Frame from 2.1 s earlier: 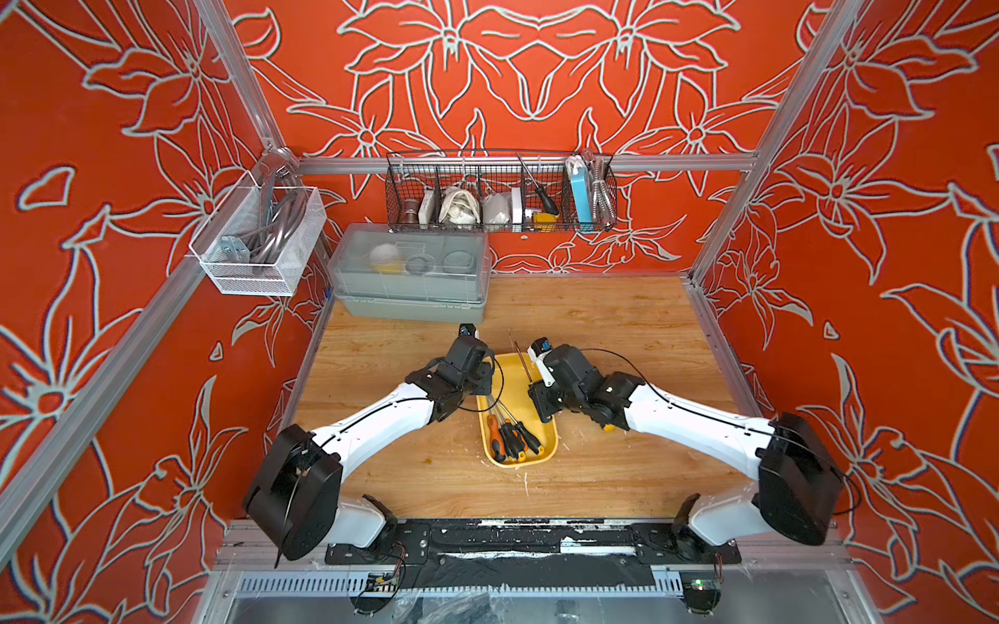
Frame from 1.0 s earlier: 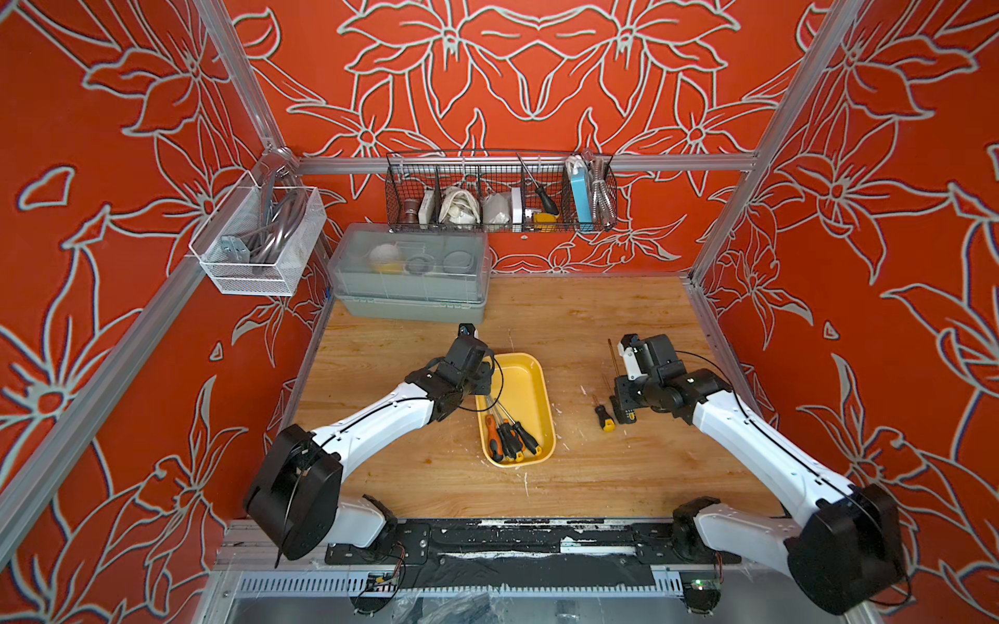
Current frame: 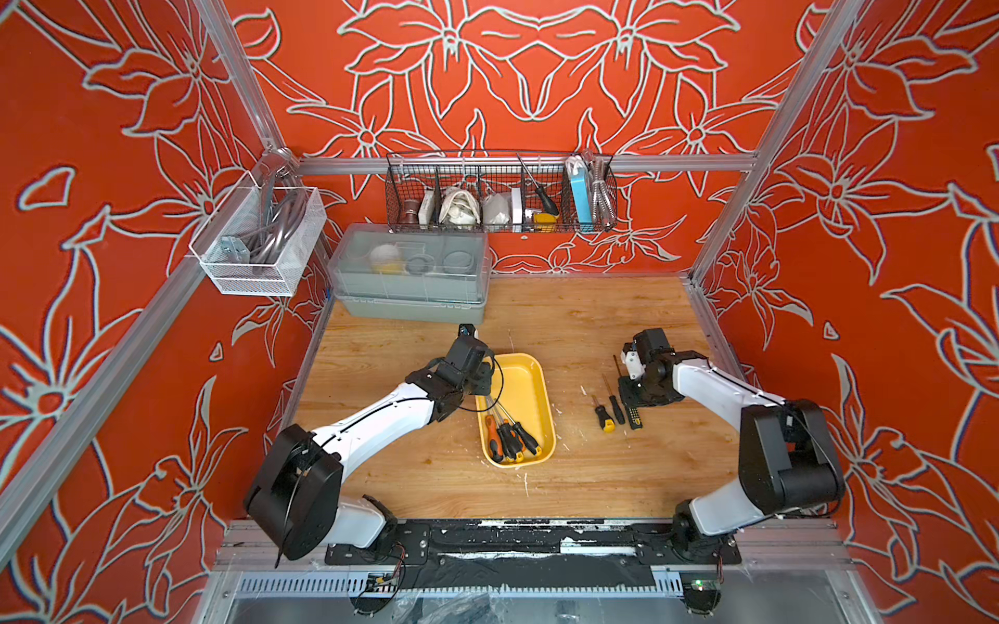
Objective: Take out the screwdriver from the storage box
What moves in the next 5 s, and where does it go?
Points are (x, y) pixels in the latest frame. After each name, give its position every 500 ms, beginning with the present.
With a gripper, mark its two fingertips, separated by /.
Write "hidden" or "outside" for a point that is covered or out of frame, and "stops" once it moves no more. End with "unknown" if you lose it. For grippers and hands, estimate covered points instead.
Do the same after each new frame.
robot's right gripper: (622, 400)/(630, 400) (622, 399)/(630, 399) (623, 399)/(630, 399) (622, 399)/(629, 399) (621, 399)/(628, 399) (619, 398)/(628, 398) (617, 391)/(630, 391) (608, 379)/(621, 377) (553, 404)/(566, 397) (520, 410)/(532, 401) (514, 425)/(527, 417)

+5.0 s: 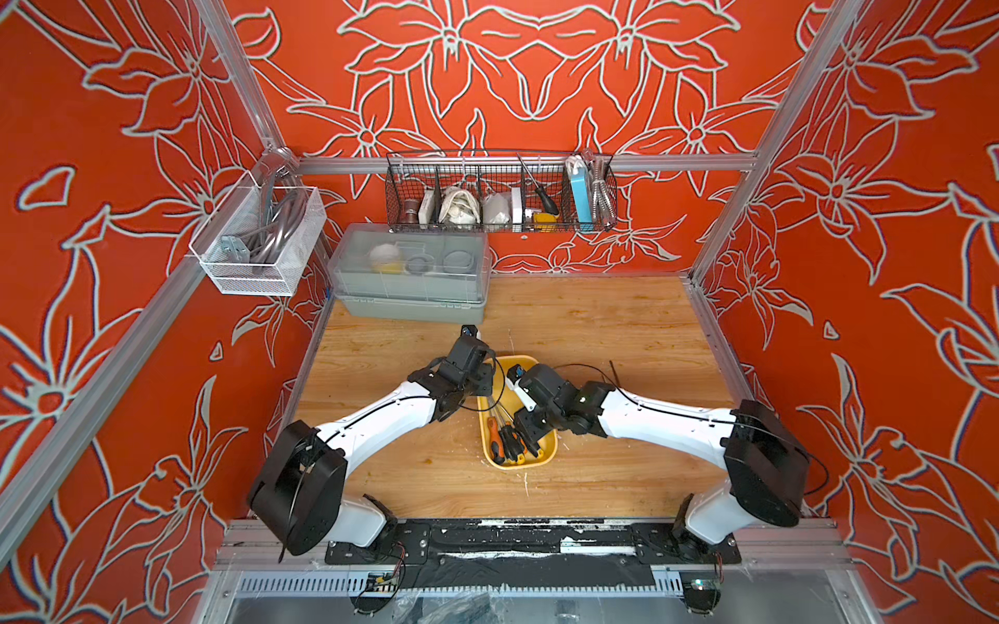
black and yellow screwdriver: (521, 431) (521, 431) (519, 431) (515, 430) (514, 429) (519, 425) (528, 415) (568, 388) (622, 391) (641, 393) (643, 396)
robot's right gripper: (514, 425)/(527, 417) (504, 432)/(516, 425) (505, 436)/(515, 430) (506, 435)/(512, 432) (505, 434)/(510, 430) (514, 430)/(520, 427) (520, 420)/(526, 418) (565, 393)/(571, 391) (626, 388)/(634, 387) (645, 395)/(652, 395) (640, 396)/(647, 396)

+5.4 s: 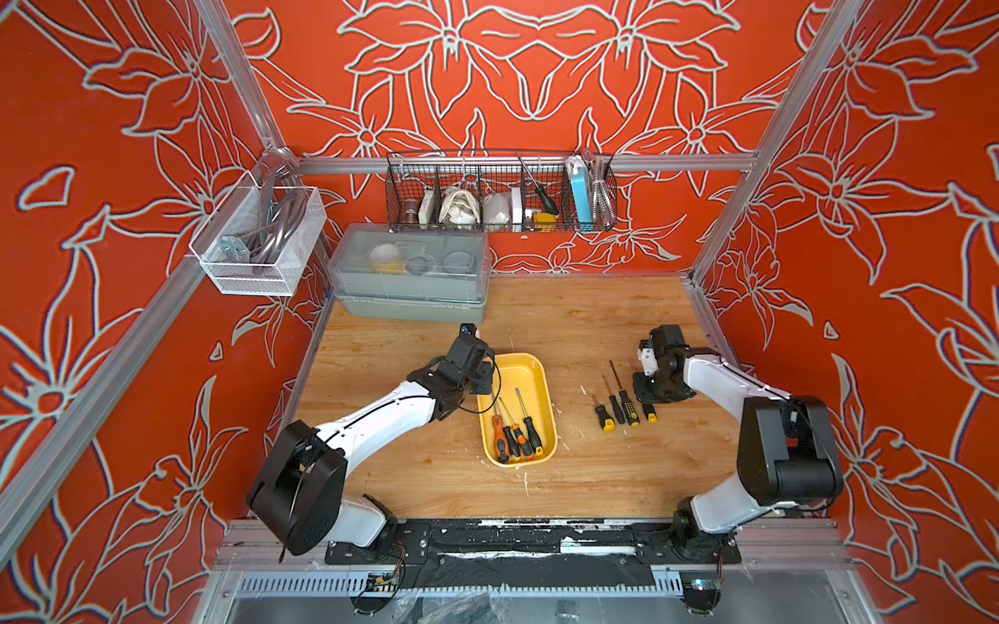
robot's right gripper: (639, 397)/(646, 397) (638, 397)/(644, 397) (637, 398)/(643, 398) (634, 398)/(644, 397) (634, 389)/(647, 389) (604, 380)/(617, 377) (537, 403)/(550, 396) (523, 419)/(536, 411) (521, 427)/(534, 419) stops

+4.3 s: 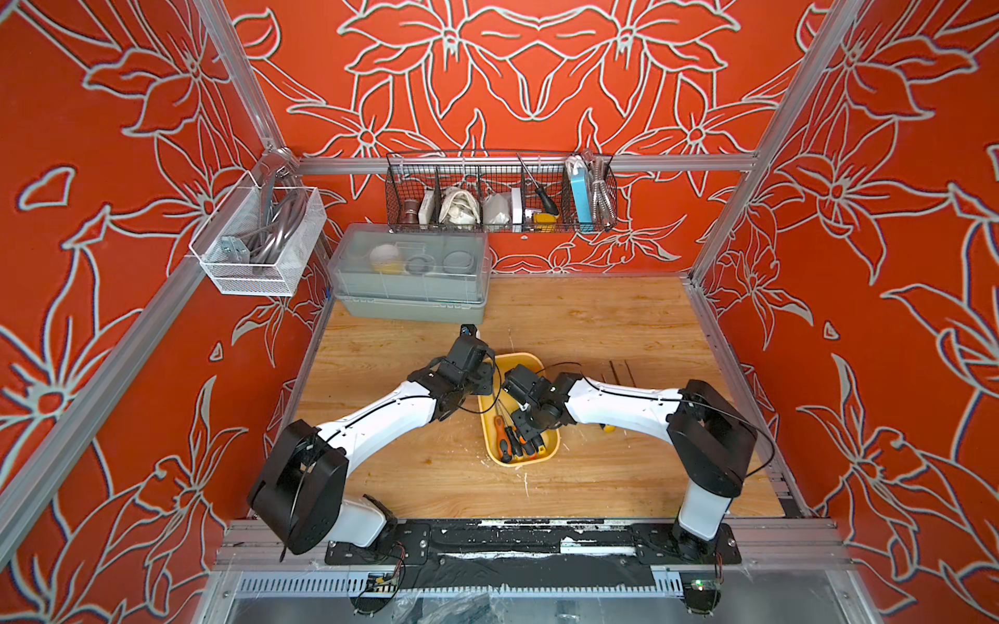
black and yellow screwdriver: (529, 427) (529, 427) (534, 413) (562, 391) (626, 382) (653, 392) stops
robot's right gripper: (523, 426)/(533, 420) (522, 424)/(529, 420) (523, 413)/(530, 409) (550, 385)/(558, 382) (623, 374)/(631, 373) (648, 386)/(656, 386) stops

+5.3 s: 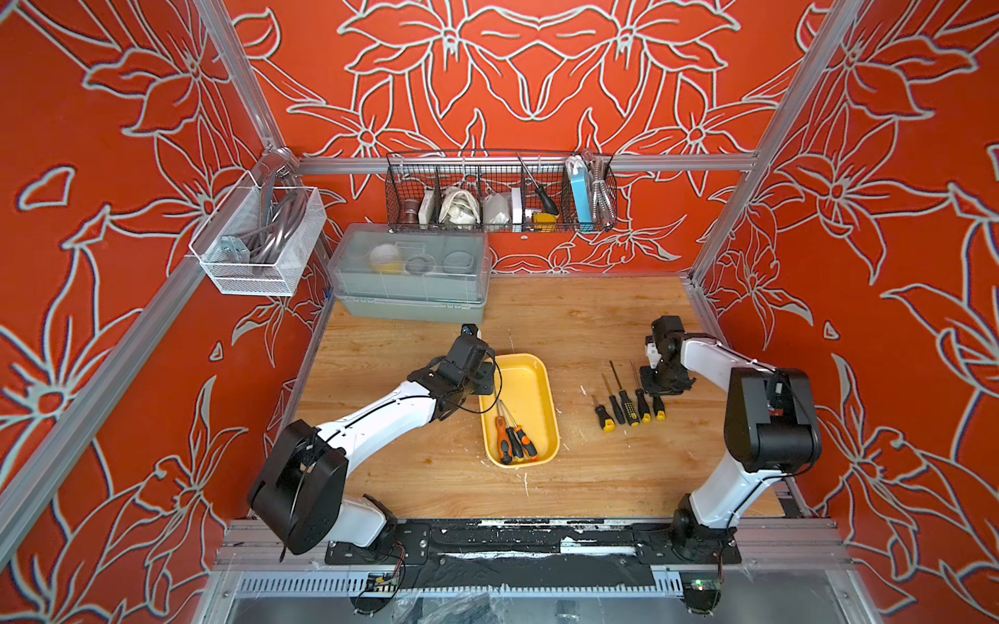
orange and black screwdriver: (521, 434) (521, 434) (521, 434) (523, 432) (523, 432) (523, 432) (523, 432) (524, 429) (527, 412) (556, 392) (582, 392)
robot's right gripper: (651, 393)/(662, 392) (652, 385)/(664, 384) (617, 378)/(629, 376) (577, 396)/(593, 390) (530, 413)/(550, 404) (518, 424)/(535, 415) (520, 433)/(532, 426) (520, 432)/(526, 428) (517, 412)/(523, 409) (542, 392)/(549, 389) (582, 393)/(590, 391)

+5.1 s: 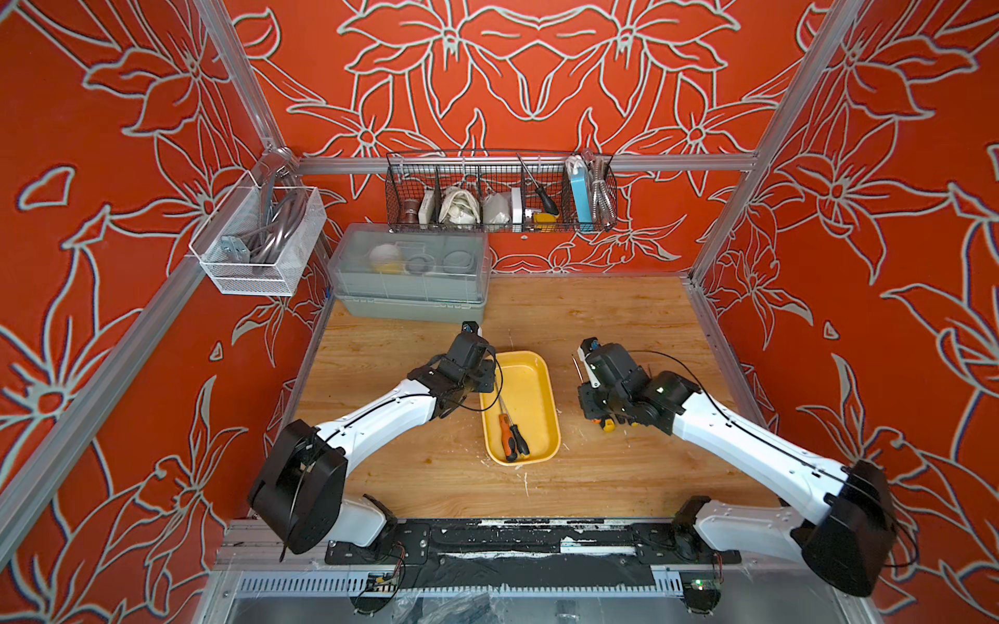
orange and black screwdriver: (587, 393) (583, 406) (582, 411) (584, 412) (585, 413) (587, 415) (587, 415) (587, 415) (587, 415) hidden hidden
robot's right gripper: (582, 395)/(589, 393) (578, 406)/(585, 404) (576, 411)/(582, 409) (578, 412)/(585, 410) (580, 413)/(587, 412) (580, 413)/(589, 411) (579, 413)/(590, 410) (581, 397)/(593, 394) (553, 403)/(565, 398) (515, 420)/(526, 414) (513, 432)/(523, 426)

